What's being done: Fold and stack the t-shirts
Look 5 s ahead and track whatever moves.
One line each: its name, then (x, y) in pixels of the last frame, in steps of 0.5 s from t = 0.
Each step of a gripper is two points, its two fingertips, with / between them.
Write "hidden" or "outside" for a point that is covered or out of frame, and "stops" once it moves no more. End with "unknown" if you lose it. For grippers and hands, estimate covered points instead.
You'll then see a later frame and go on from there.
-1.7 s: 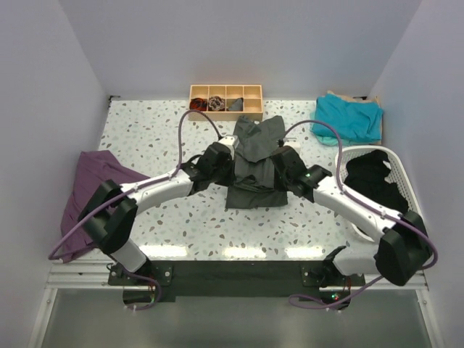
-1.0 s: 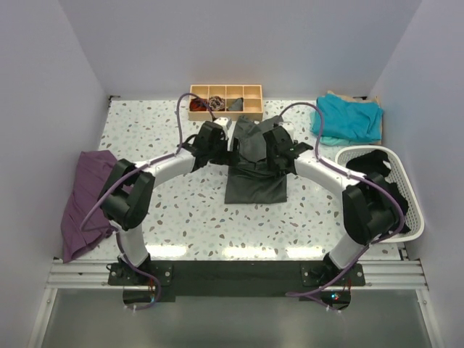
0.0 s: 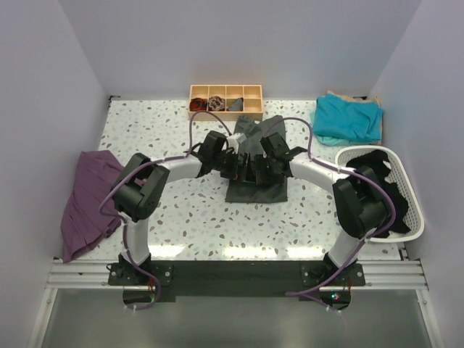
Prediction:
dark grey t-shirt: (257, 161) (257, 160) (256, 159) (256, 159) (256, 160) (258, 161) (258, 162) (258, 162) (258, 165) (260, 180) (254, 192)
robot's left gripper: (241, 177)/(256, 180) (238, 166)/(254, 169) (231, 161)/(249, 166) (234, 164)/(250, 170) (234, 176)/(249, 181) (235, 177)/(250, 183) (216, 188)/(234, 194) (225, 193)/(234, 196) (232, 200)/(232, 200) (226, 217)/(226, 217) (229, 229)/(229, 229)
robot's right gripper: (257, 183)/(268, 183) (260, 172)/(272, 171) (272, 155)/(286, 153) (266, 173)/(278, 172) (271, 191)/(283, 192) (276, 192)/(292, 193) (281, 207)/(299, 210) (273, 200)/(289, 205) (274, 199)/(274, 199) (280, 220)/(280, 220) (281, 221)/(282, 221)

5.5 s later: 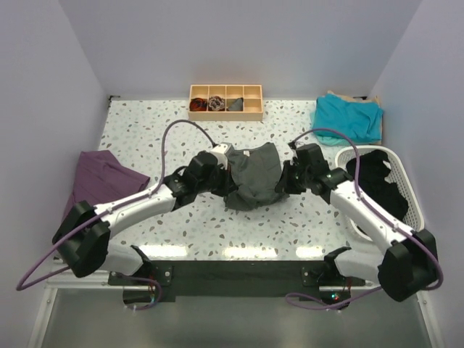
dark grey t-shirt: (253, 176) (253, 165) (252, 158) (252, 157) (253, 156) (252, 153) (250, 149) (249, 148) (248, 149) (251, 147) (263, 139)
robot's left gripper: (237, 187)/(237, 187) (232, 153)/(232, 153) (209, 135)/(228, 135) (236, 132)/(249, 134) (238, 143)/(250, 143) (224, 141)/(241, 143) (222, 140)/(239, 142) (214, 129)/(232, 131) (210, 167)/(227, 165) (221, 154)/(236, 152) (220, 155)/(235, 154)
robot's right gripper: (277, 189)/(277, 189) (266, 151)/(267, 151) (270, 130)/(288, 131) (256, 135)/(272, 136) (251, 145)/(266, 147) (250, 133)/(266, 133) (267, 124)/(284, 126) (266, 133)/(282, 134) (258, 143)/(270, 143) (249, 151)/(256, 152) (249, 158)/(250, 158)

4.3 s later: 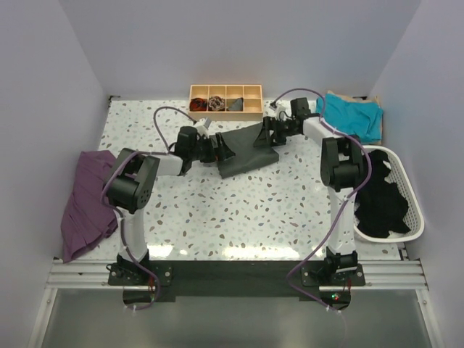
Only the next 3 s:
dark grey t-shirt: (246, 150) (258, 142) (270, 134) (296, 124) (325, 114) (336, 113) (343, 112)
robot's right gripper: (254, 146)/(263, 147) (246, 159)/(246, 159) (268, 145)/(269, 145) (322, 100)/(322, 100) (347, 108)/(348, 108) (355, 112)/(375, 118) (350, 111)/(373, 121)

